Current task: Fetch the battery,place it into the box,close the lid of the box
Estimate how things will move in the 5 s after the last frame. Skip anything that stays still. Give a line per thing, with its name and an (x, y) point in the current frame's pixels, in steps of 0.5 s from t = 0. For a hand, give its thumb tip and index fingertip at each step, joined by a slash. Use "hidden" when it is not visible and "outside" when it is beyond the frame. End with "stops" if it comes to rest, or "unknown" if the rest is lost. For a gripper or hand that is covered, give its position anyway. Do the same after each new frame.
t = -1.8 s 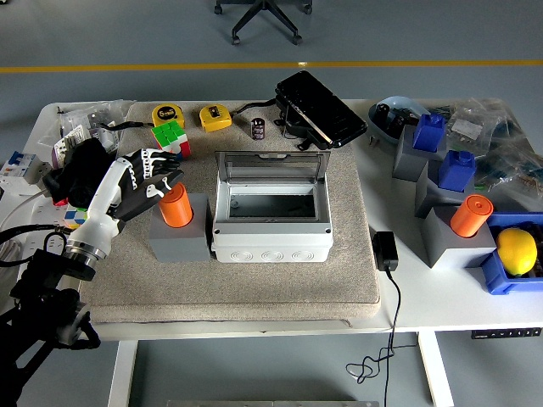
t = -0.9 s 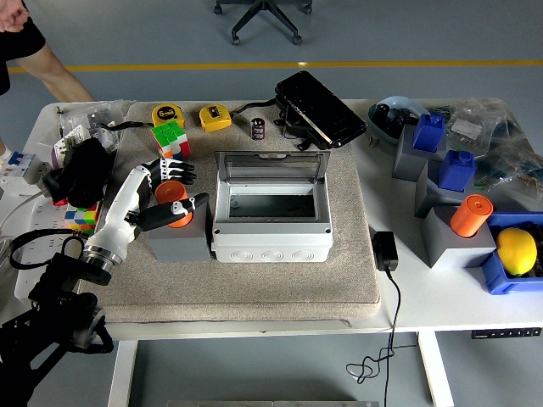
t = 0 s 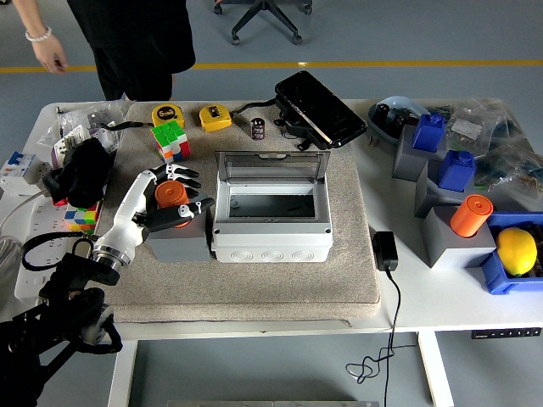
orange cylindrical battery: (175, 205) (174, 207) (178, 200) (204, 176) (265, 189) (279, 199) (278, 201) (274, 203) (266, 205) (255, 208) (256, 208)
white and black robot hand: (214, 201)/(199, 175) (218, 198)/(192, 185) (223, 185)/(198, 182) (257, 188)/(229, 174) (317, 221)/(288, 187) (329, 231)/(305, 195) (329, 229)/(304, 196) (333, 222)/(309, 188) (338, 215)/(314, 181) (346, 176)/(321, 147) (330, 138)/(306, 107)
human hand on the left: (66, 66)/(64, 72) (126, 86)/(123, 92) (167, 70)/(163, 78) (170, 85)/(172, 91) stops
human hand on the right: outside (282, 25)/(280, 41) (291, 95)/(324, 114) (286, 117)/(327, 140) (280, 126)/(325, 148) (250, 145)/(256, 161) (251, 142)/(256, 165) (251, 140)/(256, 163) (250, 139)/(256, 162) (250, 140)/(256, 164) (250, 140)/(256, 168)

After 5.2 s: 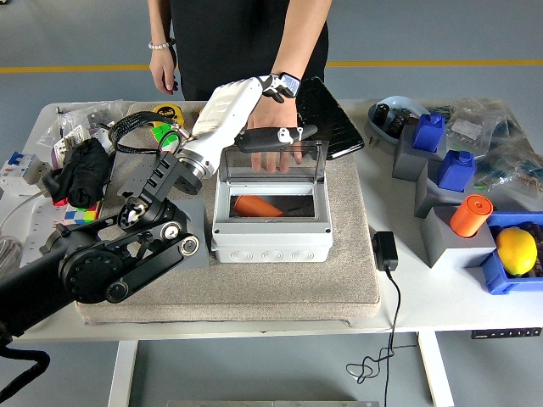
transparent box lid: (272, 160) (272, 160) (272, 171) (272, 198) stops
white and black robot hand: (316, 129)/(294, 95) (312, 153)/(288, 120) (316, 174)/(293, 151) (328, 204)/(305, 188) (311, 133)/(297, 127) (169, 70)/(174, 87) (111, 68)/(117, 83) (72, 58)/(79, 73) (63, 54)/(71, 69) (68, 59)/(75, 74) (68, 61)/(76, 78)
human hand on the left: (171, 88)/(175, 93) (171, 90)/(175, 95) (172, 90)/(176, 95) (173, 90)/(176, 95) (159, 49)/(163, 54) outside outside outside outside outside outside
human hand on the right: (250, 140)/(256, 170) (250, 140)/(256, 170) (251, 139)/(256, 167) (251, 138)/(255, 163) (231, 117)/(244, 135) (10, 44)/(0, 53) outside outside outside outside outside

